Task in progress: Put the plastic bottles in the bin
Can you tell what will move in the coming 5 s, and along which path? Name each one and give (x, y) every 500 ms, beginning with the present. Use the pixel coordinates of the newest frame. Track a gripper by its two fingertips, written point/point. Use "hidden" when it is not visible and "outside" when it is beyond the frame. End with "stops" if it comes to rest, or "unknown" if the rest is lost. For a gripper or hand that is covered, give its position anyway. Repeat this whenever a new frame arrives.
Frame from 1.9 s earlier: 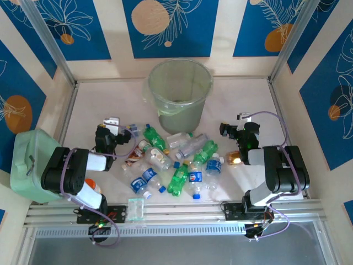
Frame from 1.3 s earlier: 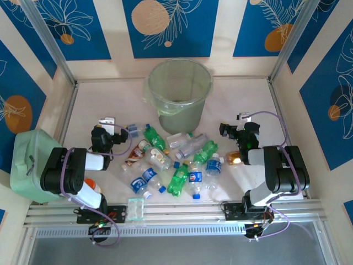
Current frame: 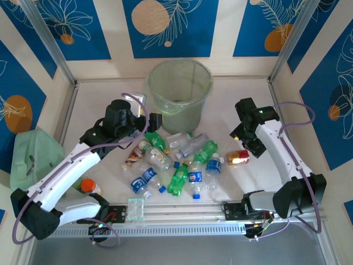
bottle with red and gold label: (236, 158) (235, 155) (235, 154) (237, 153) (227, 121) (201, 100) (192, 94) (190, 92) (184, 78) (178, 65) hidden
robot's left gripper: (142, 111)/(159, 115) (153, 118)/(167, 124) (159, 120)/(171, 126) (159, 118)/(171, 124) (162, 107)/(176, 113) (177, 108)/(184, 112) (183, 109)/(186, 111) (185, 110)/(186, 111) (174, 92)/(177, 92) (171, 80)/(175, 81) (160, 86)/(174, 87)
robot's right gripper: (240, 140)/(256, 152) (237, 154)/(249, 168) (235, 147)/(245, 160) (237, 149)/(244, 158) (233, 110)/(240, 119) (196, 79)/(202, 85) (189, 78)/(194, 83) (187, 77)/(194, 85) (213, 85)/(228, 99) (221, 110)/(237, 124) (220, 112)/(235, 126)

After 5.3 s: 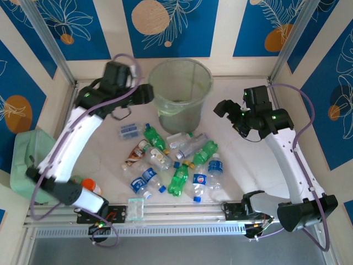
clear bottle with green neck band: (157, 157) (157, 157) (157, 157) (157, 157) (158, 157) (159, 157) (159, 153) (156, 135) (163, 100) (169, 72) hidden
robot's left gripper: (135, 94)/(151, 92) (125, 133)/(136, 124) (135, 142)/(145, 133) (139, 149)/(148, 140) (142, 150)/(149, 143) (144, 148)/(149, 144) (146, 144)/(151, 139) (139, 123)/(143, 119) (140, 71)/(143, 66) (160, 64)/(163, 59) (168, 76)/(174, 73)
robot's right gripper: (218, 112)/(234, 126) (204, 116)/(221, 126) (192, 123)/(211, 130) (190, 123)/(209, 130) (190, 123)/(208, 130) (190, 124)/(209, 131) (181, 125)/(199, 130) (177, 115)/(194, 118) (188, 109)/(205, 114) (185, 117)/(202, 122) (199, 125)/(218, 132)

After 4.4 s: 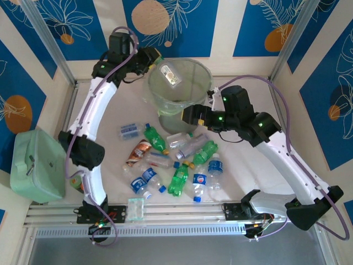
blue-label bottle with white cap: (215, 172) (215, 172) (215, 172) (215, 172) (215, 172) (216, 173) (218, 171) (217, 140) (209, 107) (198, 83) (188, 72)
robot's left gripper: (156, 61)/(159, 56) (168, 75)/(173, 72) (165, 78)/(176, 72) (161, 78)/(171, 74) (157, 119)/(164, 116) (156, 117)/(164, 113) (155, 118)/(163, 115) (150, 114)/(159, 111) (133, 116)/(143, 110) (119, 132)/(130, 123) (117, 142)/(130, 128)
robot's right gripper: (183, 116)/(200, 121) (196, 124)/(215, 131) (208, 141)/(227, 149) (212, 160)/(231, 168) (210, 162)/(227, 169) (211, 164)/(226, 170) (214, 164)/(226, 169) (216, 133)/(227, 139) (207, 81)/(217, 88) (197, 58)/(207, 64) (182, 62)/(193, 66)

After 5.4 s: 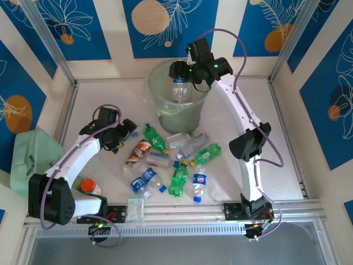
clear square bottle with blue cap: (132, 131) (132, 131) (132, 131) (132, 129) (131, 126) (129, 124) (128, 115) (130, 98) (137, 84) (144, 72) (151, 71)
robot's left gripper: (121, 145)/(133, 129) (125, 146)/(137, 130) (127, 139)/(138, 123) (126, 134)/(138, 120) (124, 131)/(137, 120) (125, 129)/(135, 122) (123, 119)/(131, 113) (121, 97)/(129, 90) (133, 81)/(137, 74) (147, 76)/(149, 69) (154, 75)/(156, 69)
robot's right gripper: (174, 73)/(188, 76) (172, 75)/(189, 77) (169, 81)/(188, 82) (168, 101)/(189, 100) (172, 104)/(192, 105) (171, 106)/(189, 107) (176, 109)/(194, 110) (177, 115)/(194, 115) (154, 110)/(171, 108) (148, 99)/(163, 97) (152, 96)/(161, 95)

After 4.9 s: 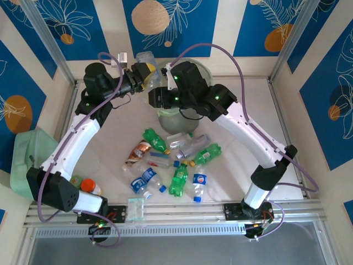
clear square bottle with blue cap: (150, 71) (153, 69) (169, 69) (178, 80) (173, 98) (172, 103) stops
brown coffee bottle: (137, 153) (137, 153) (137, 153) (137, 153) (137, 153) (137, 153) (137, 153) (136, 154) (132, 154) (130, 148) (128, 136)
robot's left gripper: (154, 76)/(155, 69) (154, 79)/(158, 66) (130, 81)/(142, 70) (138, 92)/(147, 82) (134, 101)/(144, 91) (124, 127)/(137, 117) (125, 145)/(143, 141) (126, 152)/(145, 151) (126, 148)/(142, 147) (126, 143)/(136, 142) (120, 126)/(131, 123)
robot's right gripper: (152, 97)/(162, 96) (156, 94)/(162, 93) (174, 81)/(181, 81) (176, 91)/(182, 91) (172, 85)/(186, 87) (174, 93)/(190, 93) (190, 121)/(208, 123) (191, 123)/(208, 127) (188, 125)/(205, 129) (181, 131)/(197, 133) (164, 130)/(180, 129)

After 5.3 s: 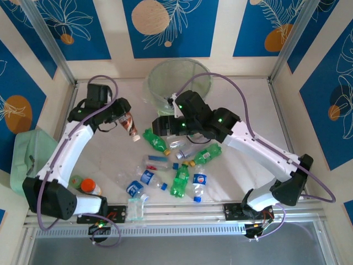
brown coffee bottle: (127, 123) (133, 114) (138, 105) (143, 98) (142, 97) (142, 96) (142, 95) (157, 95) (171, 96) (176, 96) (176, 96)
robot's left gripper: (118, 112)/(127, 107) (133, 101)/(135, 92) (136, 91)/(135, 83) (140, 88)/(139, 81) (140, 87)/(138, 80) (140, 88)/(138, 81) (137, 95)/(137, 80) (117, 128)/(127, 114) (115, 167)/(128, 155) (114, 187)/(127, 174) (120, 187)/(131, 174)
robot's right gripper: (155, 128)/(171, 126) (144, 120)/(159, 118) (144, 111)/(159, 109) (149, 109)/(163, 108) (147, 113)/(155, 112) (149, 113)/(154, 113) (151, 108)/(156, 107) (171, 82)/(176, 83) (173, 86)/(188, 88) (170, 85)/(187, 85) (176, 101)/(193, 100)

